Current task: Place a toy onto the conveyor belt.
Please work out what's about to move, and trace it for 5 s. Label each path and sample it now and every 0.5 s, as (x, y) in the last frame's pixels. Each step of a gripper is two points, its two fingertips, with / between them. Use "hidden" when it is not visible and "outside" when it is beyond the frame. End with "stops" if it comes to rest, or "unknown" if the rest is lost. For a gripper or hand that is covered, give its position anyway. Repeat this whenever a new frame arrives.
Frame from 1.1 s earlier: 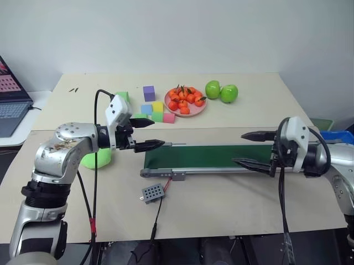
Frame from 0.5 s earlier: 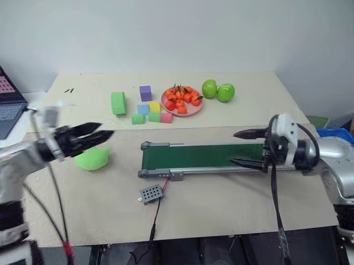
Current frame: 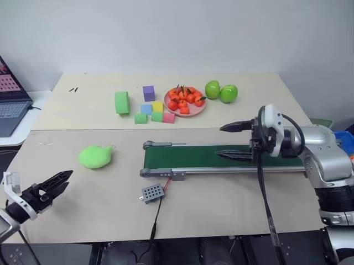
green plush toy: (96, 156) (96, 156) (97, 156) (93, 146) (79, 120) (143, 101) (155, 129) (156, 149) (166, 156) (193, 157) (227, 156)
left gripper: (74, 171)/(69, 182) (81, 164)/(80, 177) (91, 157)/(91, 171) (98, 148)/(99, 159) (87, 125)/(88, 132) (136, 108)/(138, 112) (147, 126)/(146, 131) (151, 141)/(148, 146) (156, 144)/(152, 152) (157, 132)/(155, 153) (160, 141)/(164, 164)
right gripper: (219, 129)/(214, 152) (221, 129)/(216, 152) (224, 128)/(219, 152) (225, 128)/(220, 152) (226, 128)/(221, 152) (225, 129)/(220, 153) (227, 129)/(220, 153) (229, 129)/(221, 152) (232, 128)/(223, 151) (233, 128)/(224, 151) (238, 131)/(231, 153)

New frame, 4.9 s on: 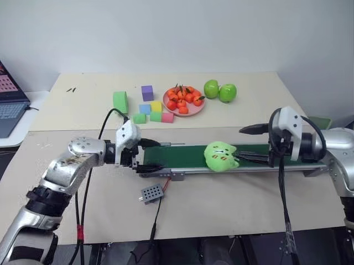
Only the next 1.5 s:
green plush toy: (221, 156) (253, 156) (287, 157) (314, 157)
left gripper: (161, 144)/(164, 167) (157, 130)/(165, 152) (158, 119)/(169, 140) (163, 113)/(173, 133)
right gripper: (238, 131)/(231, 154) (239, 129)/(230, 151) (241, 126)/(231, 149) (242, 125)/(231, 147)

